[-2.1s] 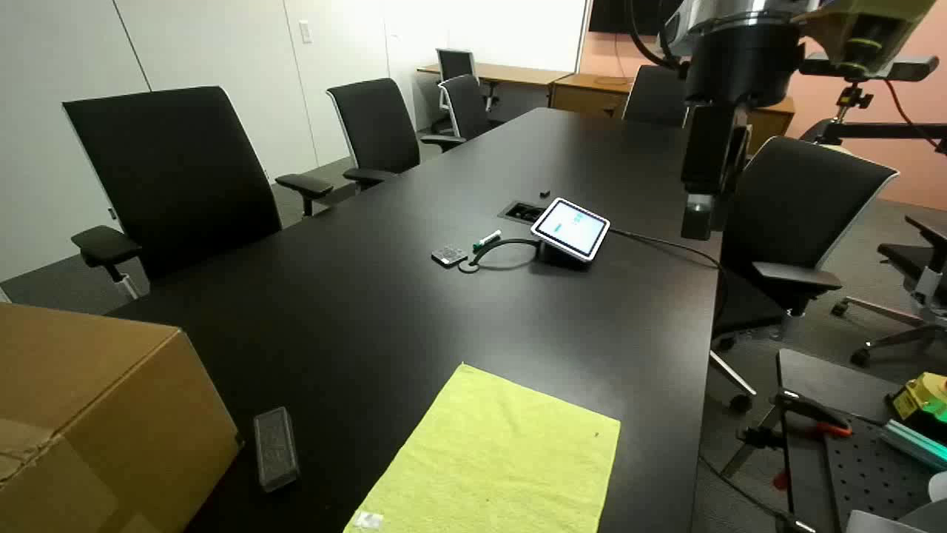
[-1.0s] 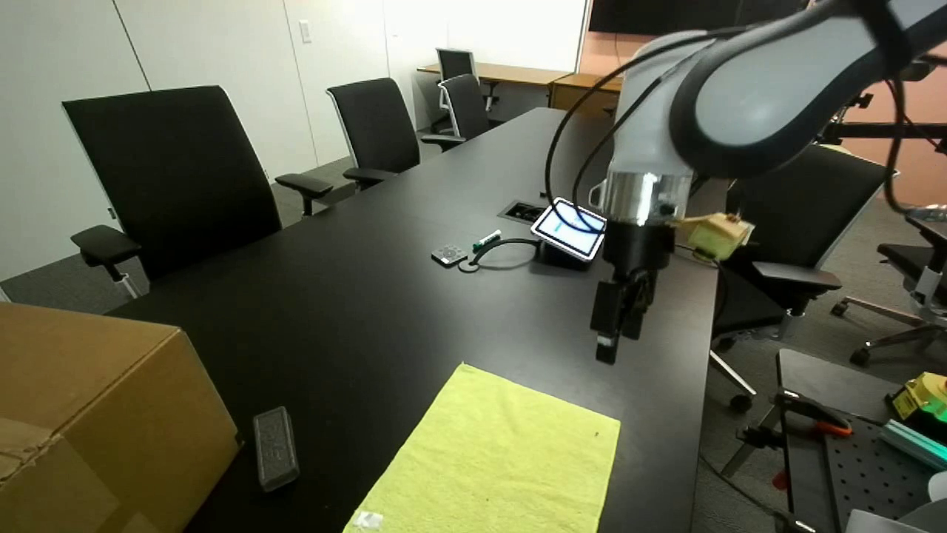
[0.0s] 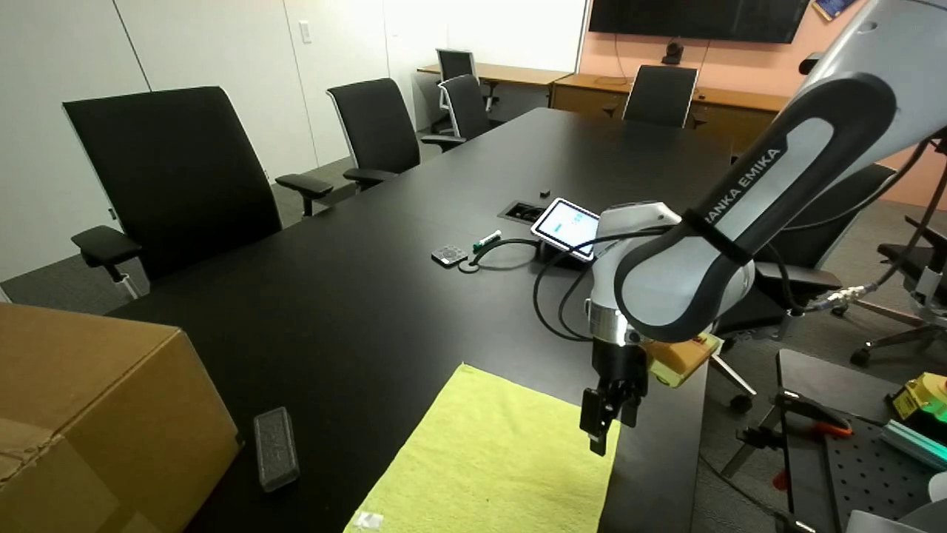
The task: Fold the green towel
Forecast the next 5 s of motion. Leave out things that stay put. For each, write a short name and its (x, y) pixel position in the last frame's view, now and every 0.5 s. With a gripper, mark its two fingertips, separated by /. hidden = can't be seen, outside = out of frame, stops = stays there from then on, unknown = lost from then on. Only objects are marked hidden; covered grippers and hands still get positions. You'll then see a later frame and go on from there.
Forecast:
yellow-green towel: (496, 478) (496, 478) (496, 478) (496, 478) (496, 478) (496, 478) (496, 478) (494, 478) (485, 475) (475, 473) (465, 473)
gripper: (626, 424)/(599, 451) (629, 425)/(601, 452) (619, 411)/(589, 434) (618, 419)/(586, 442) (610, 422)/(584, 440) (595, 431)/(581, 441) (589, 443)/(586, 445) (584, 438)/(583, 438) (555, 401)/(554, 401) (515, 375)/(514, 376) (485, 370)/(484, 371)

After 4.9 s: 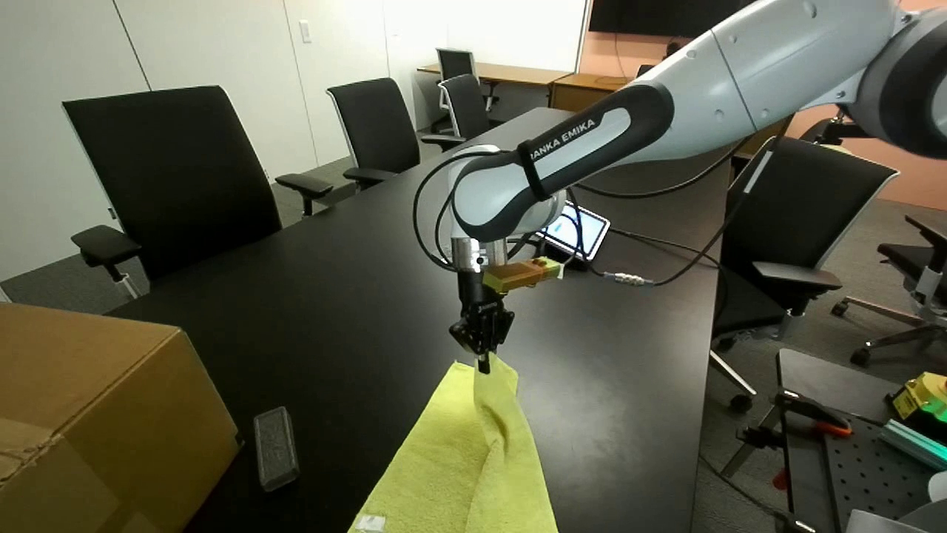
gripper: (490, 370)/(488, 371) (471, 368)/(464, 372) (462, 345)/(434, 359) (456, 384)/(430, 418) (467, 442)/(458, 494) (479, 492)/outside (516, 482)/outside (535, 487)/outside (539, 502)/outside (528, 515)/outside (533, 521)/outside

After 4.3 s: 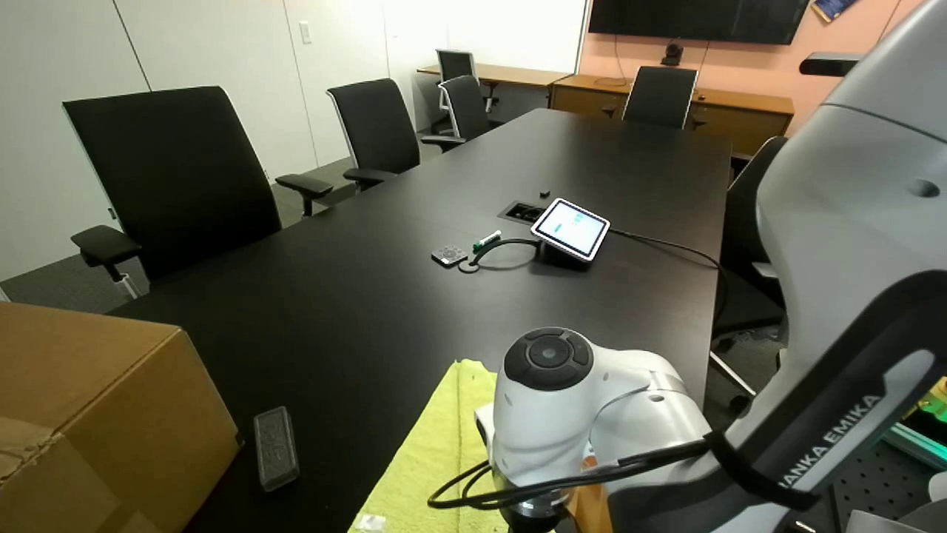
yellow-green towel: (462, 475) (462, 476) (462, 476) (461, 477) (460, 480) (461, 480) (459, 475) (451, 470) (444, 465) (440, 461) (438, 459)
gripper: (530, 512)/outside (531, 520)/outside (537, 530)/outside outside outside outside (527, 497)/(526, 505) (485, 463)/(487, 471) (429, 462)/(432, 470) (377, 458)/(382, 465) (362, 489)/(370, 497)

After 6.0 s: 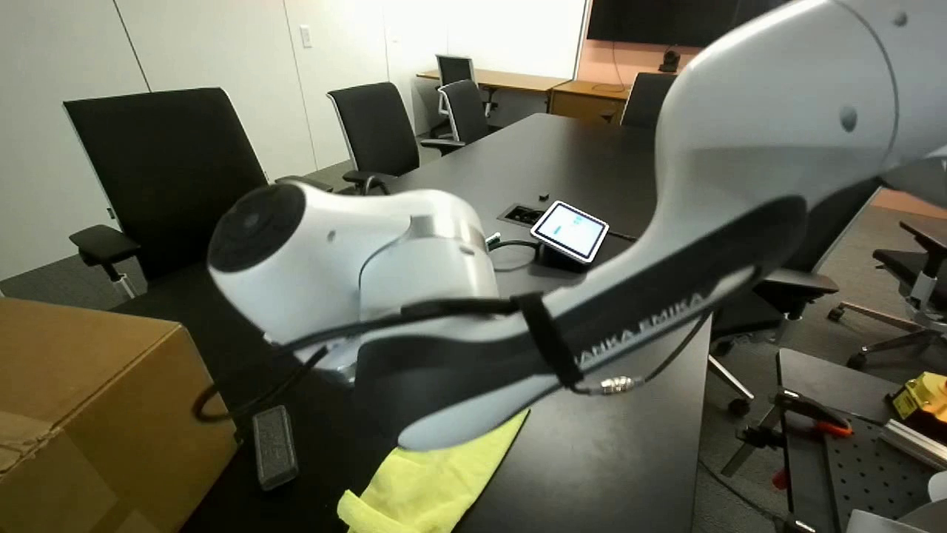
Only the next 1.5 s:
gripper: (398, 365)/(417, 424) (478, 322)/(477, 374) (544, 321)/(524, 369) (623, 307)/(599, 353)

